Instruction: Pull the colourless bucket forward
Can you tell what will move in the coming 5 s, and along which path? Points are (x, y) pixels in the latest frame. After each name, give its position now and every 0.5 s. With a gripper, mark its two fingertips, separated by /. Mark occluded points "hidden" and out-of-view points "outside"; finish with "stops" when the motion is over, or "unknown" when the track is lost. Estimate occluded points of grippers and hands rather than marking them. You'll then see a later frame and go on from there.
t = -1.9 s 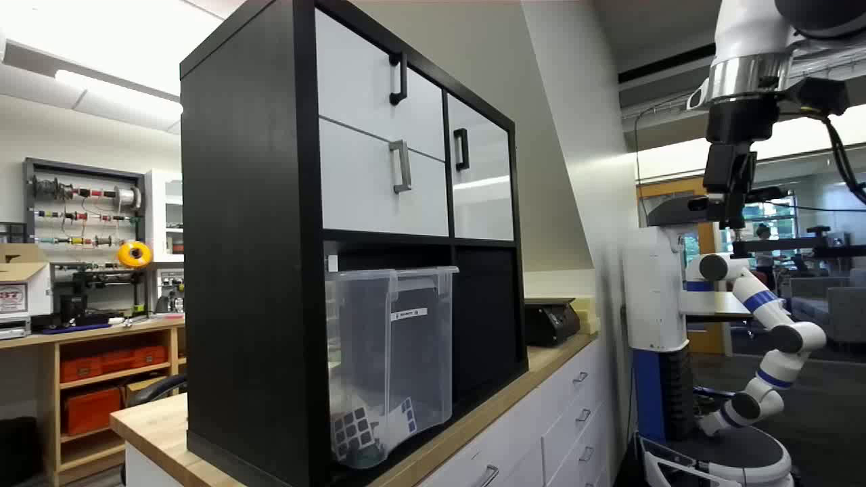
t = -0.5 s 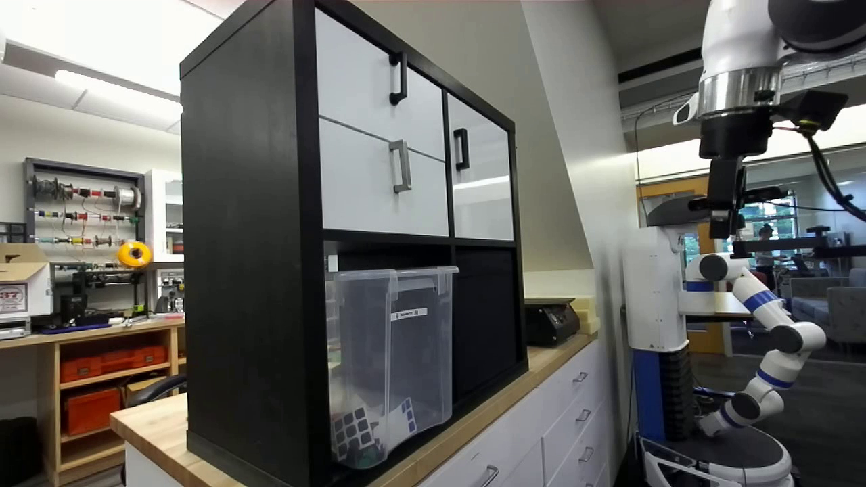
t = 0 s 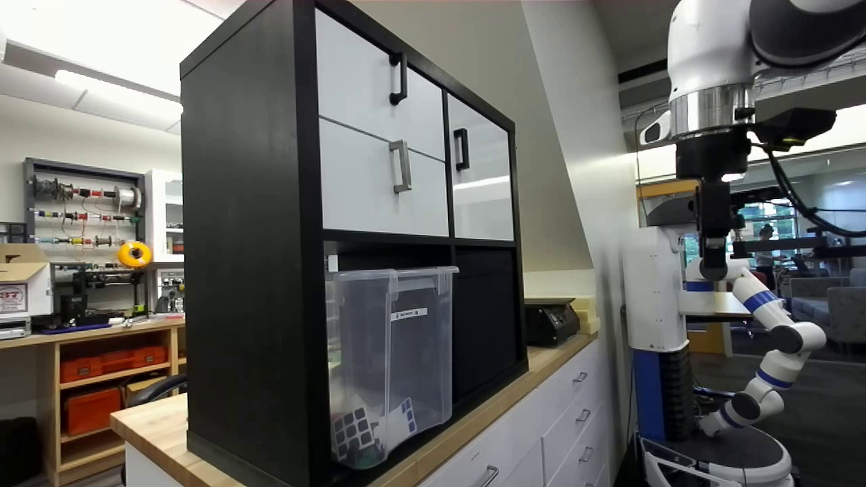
gripper: (708, 255)/(713, 265) (673, 281)/(684, 298) (616, 292)/(622, 309) (561, 295)/(561, 312) (540, 295)/(537, 312) (540, 295)/(537, 312) (525, 292)/(521, 309) (488, 293)/(488, 311) (455, 278)/(461, 298) (427, 257)/(436, 280) (410, 260)/(422, 287)

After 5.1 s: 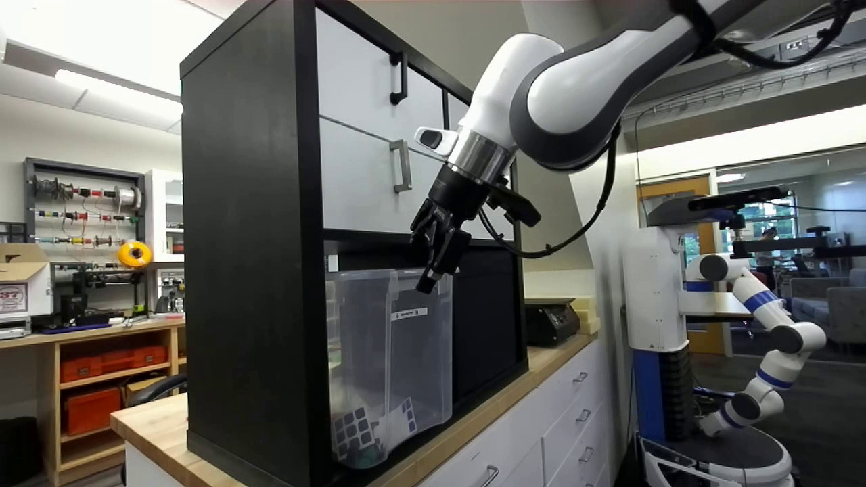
clear plastic bin: (360, 356) (360, 356) (360, 356) (360, 356) (363, 356) (369, 358) (389, 363) (406, 368) (416, 370) (424, 372) (424, 372)
gripper: (408, 263)/(421, 290) (398, 267)/(414, 297) (382, 256)/(398, 286) (367, 281)/(383, 312) (363, 288)/(371, 305) (366, 296)/(369, 301) (398, 296)/(401, 300) (443, 294)/(448, 298) (472, 273)/(493, 287) (478, 243)/(521, 268) (507, 236)/(552, 250)

